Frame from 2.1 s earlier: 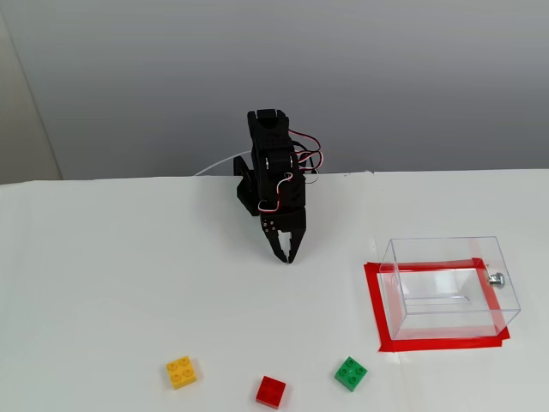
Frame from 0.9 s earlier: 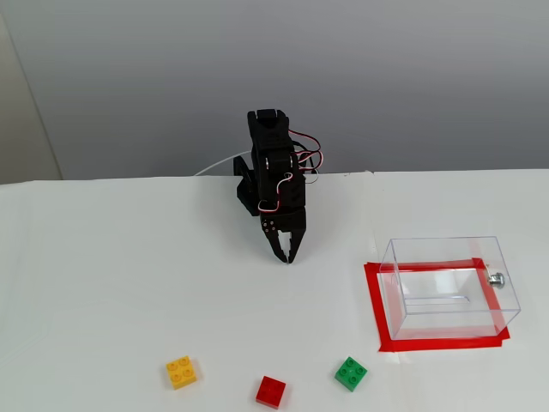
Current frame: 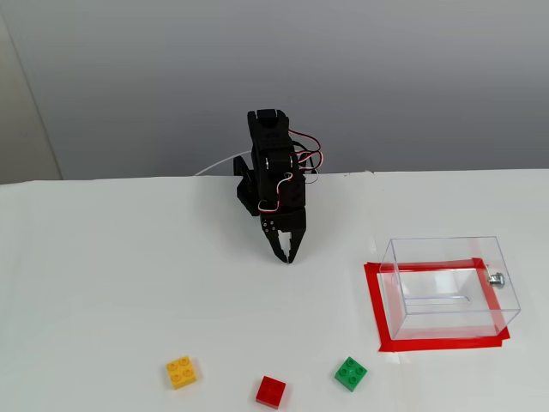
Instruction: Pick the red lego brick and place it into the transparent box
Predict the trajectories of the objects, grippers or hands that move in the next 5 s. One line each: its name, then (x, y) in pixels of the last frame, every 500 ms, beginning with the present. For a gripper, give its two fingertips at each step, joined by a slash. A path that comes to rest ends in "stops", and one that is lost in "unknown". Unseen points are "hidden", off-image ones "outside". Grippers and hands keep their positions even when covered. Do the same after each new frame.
gripper: (286, 279)/(286, 279) (288, 283)/(288, 283) (282, 294)/(282, 294) (278, 305)/(278, 305) (291, 336)/(290, 335) (292, 357)/(292, 357) (281, 375)/(281, 375) (277, 391)/(248, 384) (279, 400)/(246, 393) (287, 405)/(254, 399) (289, 410)/(256, 406)

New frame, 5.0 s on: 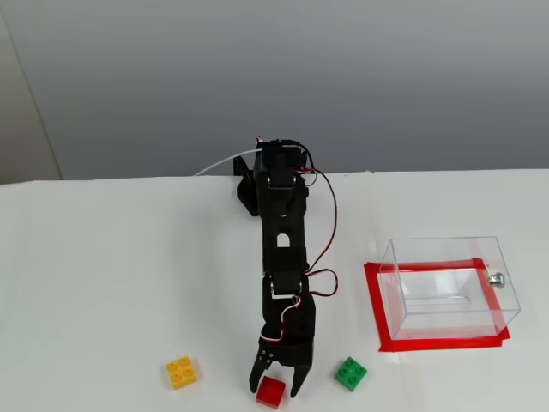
red lego brick: (271, 392) (273, 393) (277, 394) (279, 382) (282, 353) (322, 330) (370, 307) (406, 288) (433, 273) (456, 260) (458, 272)
gripper: (289, 410)/(256, 406) (285, 410)/(253, 406) outside/(267, 410) outside/(269, 410) (294, 380)/(270, 380) (321, 357)/(297, 360) (387, 330)/(367, 339) (422, 286)/(407, 298) (444, 265)/(433, 279) (462, 267)/(454, 280) (460, 267)/(450, 287)

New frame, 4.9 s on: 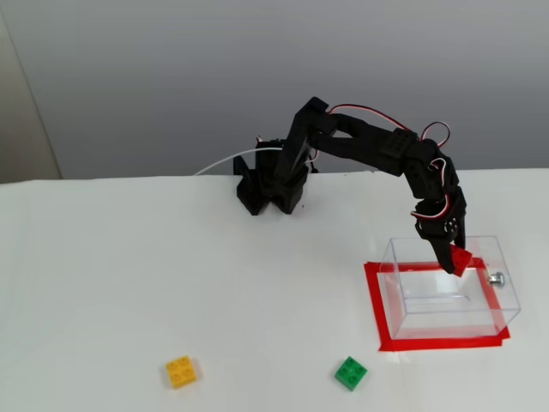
red lego brick: (459, 261) (452, 315) stops
gripper: (460, 267)/(453, 282) (460, 267)/(451, 286) (451, 265)/(451, 265) (443, 276)/(443, 276) (398, 271)/(398, 271) (324, 262)/(324, 262) (291, 265)/(291, 265) (289, 272)/(289, 272) (289, 292)/(288, 292) (287, 289)/(287, 289) (285, 284)/(285, 284)

